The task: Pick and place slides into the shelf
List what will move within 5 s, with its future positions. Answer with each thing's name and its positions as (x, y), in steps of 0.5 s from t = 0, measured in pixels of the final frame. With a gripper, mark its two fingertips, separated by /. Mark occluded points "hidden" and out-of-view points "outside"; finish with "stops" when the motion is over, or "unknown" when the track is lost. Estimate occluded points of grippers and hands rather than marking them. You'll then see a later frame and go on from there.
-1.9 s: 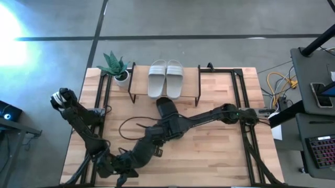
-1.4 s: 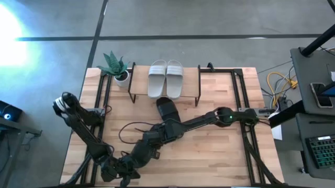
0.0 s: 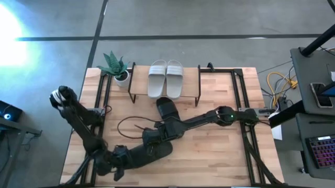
black slide sandal: (150, 154) (153, 149) (154, 146) (153, 145) (153, 146) (152, 142) (153, 133) stops
robot's left gripper: (132, 168)/(132, 168) (137, 151)/(137, 151) (139, 137)/(139, 137) (134, 149)/(134, 149) (125, 168)/(125, 168) (127, 175)/(127, 175) (127, 176)/(127, 176) (127, 175)/(127, 175) (128, 174)/(128, 174) (132, 162)/(132, 162) (138, 136)/(138, 136)
robot's right gripper: (150, 143)/(150, 143) (152, 151)/(152, 151) (150, 157)/(150, 156) (155, 150)/(154, 149) (153, 147)/(149, 140) (148, 138)/(145, 133) (154, 121)/(154, 121) (158, 122)/(158, 121) (154, 128)/(155, 123) (162, 132)/(164, 126) (176, 131)/(176, 130)

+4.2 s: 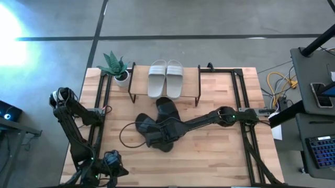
black slide sandal: (154, 133) (154, 133) (154, 132) (159, 130) (159, 130) (159, 130) (159, 130) (160, 128) stops
black slide sandal: (170, 118) (170, 118) (170, 118) (175, 118) stops
robot's left gripper: (128, 174)/(128, 174) (136, 148)/(136, 148) (139, 129)/(139, 129) (148, 120)/(148, 120) (144, 133)/(144, 133) (147, 148)/(147, 148) (154, 157)/(154, 157) (159, 148)/(159, 148) (154, 144)/(154, 144) (150, 125)/(150, 125) (149, 131)/(149, 131)
robot's right gripper: (154, 131)/(156, 125) (166, 129)/(168, 126) (179, 133)/(179, 133) (183, 133)/(183, 133) (191, 144)/(191, 144) (186, 134)/(186, 134) (181, 132)/(181, 132) (180, 139)/(180, 139) (182, 147)/(182, 147) (184, 149)/(184, 149) (184, 150)/(184, 150)

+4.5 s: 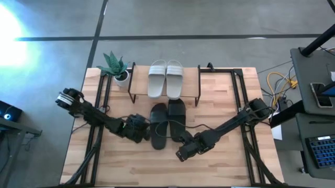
black slide sandal: (159, 126) (159, 127) (160, 127) (160, 128) (161, 121) (161, 113) (161, 109) (161, 109) (158, 103) stops
black slide sandal: (177, 120) (177, 120) (177, 120) (177, 120) (177, 119) (178, 118) (178, 118) (178, 118) (175, 108) stops
robot's left gripper: (150, 125)/(150, 125) (149, 131)/(149, 131) (154, 155)/(154, 155) (165, 155)/(165, 155) (159, 143)/(159, 143) (159, 132)/(159, 132) (146, 141)/(146, 141) stops
robot's right gripper: (184, 149)/(184, 149) (184, 150)/(184, 150) (181, 145)/(181, 145) (182, 143)/(182, 143) (189, 145)/(189, 145) (189, 145)/(189, 145) (186, 139)/(186, 139) (183, 140)/(183, 140) (180, 128)/(180, 128) (182, 119)/(182, 119) (177, 131)/(177, 131)

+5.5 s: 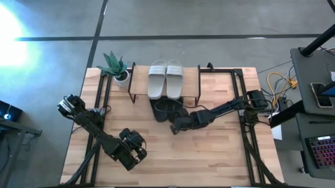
black slide sandal: (175, 102) (175, 98) stops
robot's left gripper: (144, 140)/(144, 140) (145, 140)/(145, 140) (146, 128)/(146, 128) (151, 113)/(151, 113) (150, 104)/(150, 104) (150, 103)/(150, 103) (150, 121)/(150, 121) (149, 135)/(149, 135) stops
robot's right gripper: (177, 122)/(177, 122) (177, 118)/(177, 118) (178, 125)/(178, 125) (184, 127)/(184, 127) (184, 128)/(184, 128) (186, 127)/(186, 127) (189, 126)/(189, 126) (185, 114)/(185, 114) (180, 121)/(180, 121) (171, 113)/(171, 113) (168, 115)/(168, 115)

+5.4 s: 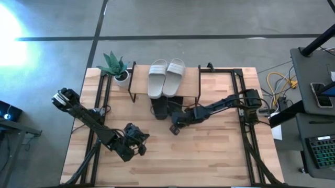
robot's left gripper: (149, 135)/(149, 135) (149, 135)/(149, 135) (152, 135)/(152, 135) (163, 126)/(163, 126) (161, 114)/(161, 114) (166, 121)/(166, 121) (147, 131)/(147, 131) (144, 111)/(144, 111) (142, 99)/(142, 99) (140, 105)/(140, 105) (138, 104)/(138, 104)
robot's right gripper: (175, 122)/(175, 122) (175, 111)/(175, 111) (171, 131)/(171, 131) (190, 127)/(190, 127) (190, 130)/(190, 130) (187, 139)/(187, 139) (178, 126)/(178, 126) (197, 107)/(197, 107) (201, 91)/(201, 91) (210, 103)/(210, 103) (217, 104)/(217, 104)

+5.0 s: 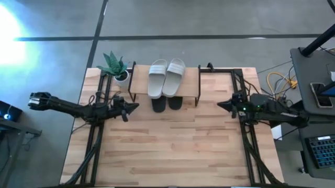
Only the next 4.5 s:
robot's left gripper: (138, 104)/(138, 104) (138, 103)/(138, 103) (138, 102)/(138, 102) (141, 105)/(141, 105) (143, 110)/(143, 110) (143, 113)/(143, 113) (143, 114)/(143, 114) stops
robot's right gripper: (217, 104)/(217, 104) (213, 102)/(213, 102) (210, 110)/(210, 110) stops

